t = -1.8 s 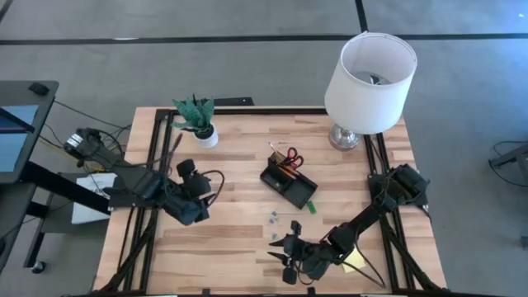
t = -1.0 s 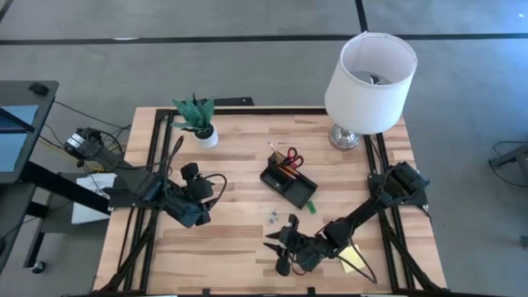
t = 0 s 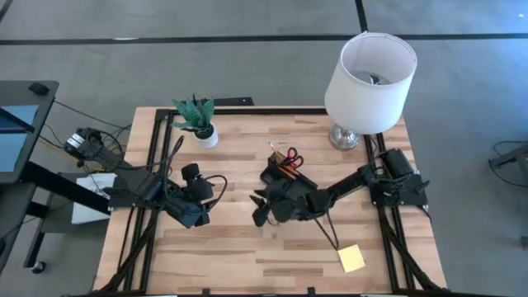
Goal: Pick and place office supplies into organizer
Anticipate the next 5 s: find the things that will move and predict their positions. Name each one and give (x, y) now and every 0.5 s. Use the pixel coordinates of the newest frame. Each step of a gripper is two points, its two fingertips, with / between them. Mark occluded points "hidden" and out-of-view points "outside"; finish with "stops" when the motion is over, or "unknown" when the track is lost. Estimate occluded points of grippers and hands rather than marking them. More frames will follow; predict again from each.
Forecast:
robot's right gripper: (250, 196)/(254, 192) (248, 214)/(250, 210) (247, 205)/(251, 201) (246, 216)/(248, 211) (265, 223)/(268, 218) (271, 226)/(273, 220) (273, 222)/(277, 214) (275, 222)/(279, 208) (272, 222)/(275, 208) (275, 221)/(277, 209) (273, 212)/(273, 212)

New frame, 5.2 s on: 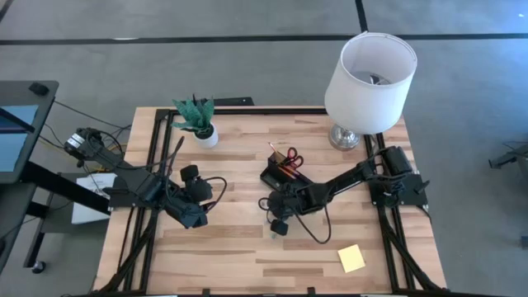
robot's right gripper: (272, 213)/(272, 212) (274, 215)/(274, 209) (283, 219)/(282, 209) (282, 215)/(280, 205) (277, 216)/(274, 206) (280, 217)/(278, 208) (279, 216)/(277, 207) (282, 217)/(279, 208) (283, 216)/(281, 209) (281, 214)/(279, 209) (276, 211)/(275, 208)

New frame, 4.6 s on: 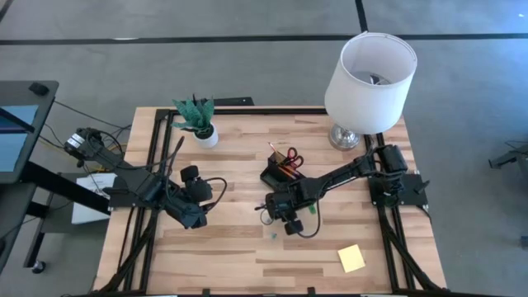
robot's left gripper: (212, 189)/(214, 202) (212, 189)/(214, 202) (212, 189)/(214, 202) (212, 189)/(214, 202) (212, 189)/(214, 202) (212, 189)/(214, 202) (215, 193)/(218, 205) (230, 199)/(235, 210) (257, 197)/(265, 204) (262, 204)/(270, 210) (258, 197)/(267, 203)
robot's right gripper: (281, 214)/(280, 209) (272, 206)/(272, 203) (275, 179)/(275, 176) (272, 181)/(272, 178) (277, 179)/(277, 171) (263, 198)/(263, 189) (265, 236)/(267, 229) (272, 239)/(276, 234) (302, 213)/(307, 210) (303, 219)/(308, 214) (303, 218)/(308, 214)

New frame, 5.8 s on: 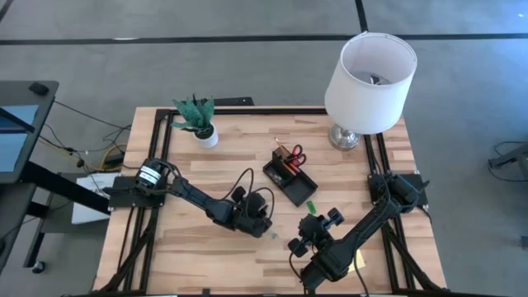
robot's left gripper: (259, 200)/(264, 206) (262, 200)/(263, 201) (273, 178)/(274, 179) (271, 173)/(273, 174) (274, 172)/(276, 174) (274, 170)/(279, 175) (272, 178)/(277, 186) (260, 205)/(263, 213) (262, 217)/(264, 225) (269, 217)/(271, 224) (264, 216)/(267, 223)

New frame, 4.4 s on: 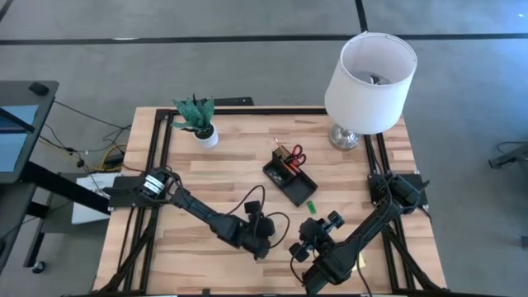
robot's left gripper: (268, 218)/(270, 225) (266, 216)/(268, 223) (265, 218)/(267, 222) (270, 196)/(271, 197) (279, 173)/(280, 175) (277, 172)/(278, 174) (278, 170)/(280, 174) (278, 169)/(281, 177) (248, 177)/(251, 183) (227, 201)/(231, 209) (193, 180)/(197, 188)
robot's right gripper: (303, 223)/(308, 219) (303, 223)/(308, 219) (304, 224)/(309, 219) (304, 224)/(309, 219) (304, 224)/(309, 219) (304, 223)/(309, 219) (304, 223)/(309, 219) (305, 223)/(310, 219) (309, 231)/(314, 227) (281, 259)/(284, 253) (301, 235)/(304, 229)

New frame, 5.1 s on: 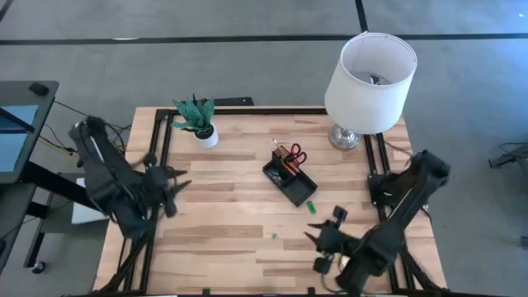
robot's left gripper: (188, 172)/(192, 181) (201, 198)/(201, 206) stops
robot's right gripper: (304, 233)/(307, 226) (295, 242)/(294, 236) (272, 233)/(271, 228) (269, 248)/(267, 241) (264, 243)/(264, 233) (270, 236)/(272, 229) (273, 237)/(274, 232) (272, 239)/(274, 229) (266, 242)/(269, 233) (274, 246)/(275, 238) (276, 245)/(277, 237)

